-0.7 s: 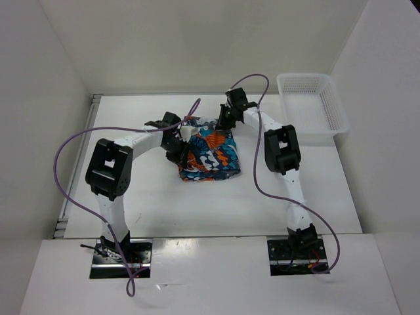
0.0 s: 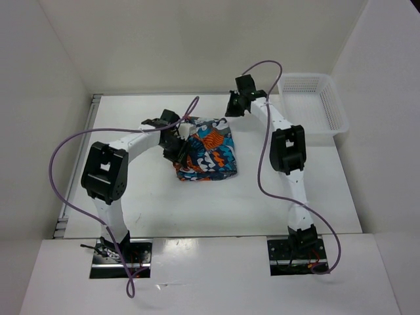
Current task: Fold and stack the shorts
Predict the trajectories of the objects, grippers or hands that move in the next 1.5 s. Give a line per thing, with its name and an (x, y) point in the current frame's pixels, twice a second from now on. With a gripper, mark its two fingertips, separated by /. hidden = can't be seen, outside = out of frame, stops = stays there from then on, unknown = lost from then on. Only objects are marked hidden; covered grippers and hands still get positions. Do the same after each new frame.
robot's left gripper: (179, 164)/(186, 166) (159, 121)/(172, 125) (113, 129)/(129, 128) (110, 126)/(128, 125)
robot's right gripper: (225, 115)/(225, 115) (245, 101)/(267, 104) (274, 125)/(295, 132) (275, 128)/(296, 135)

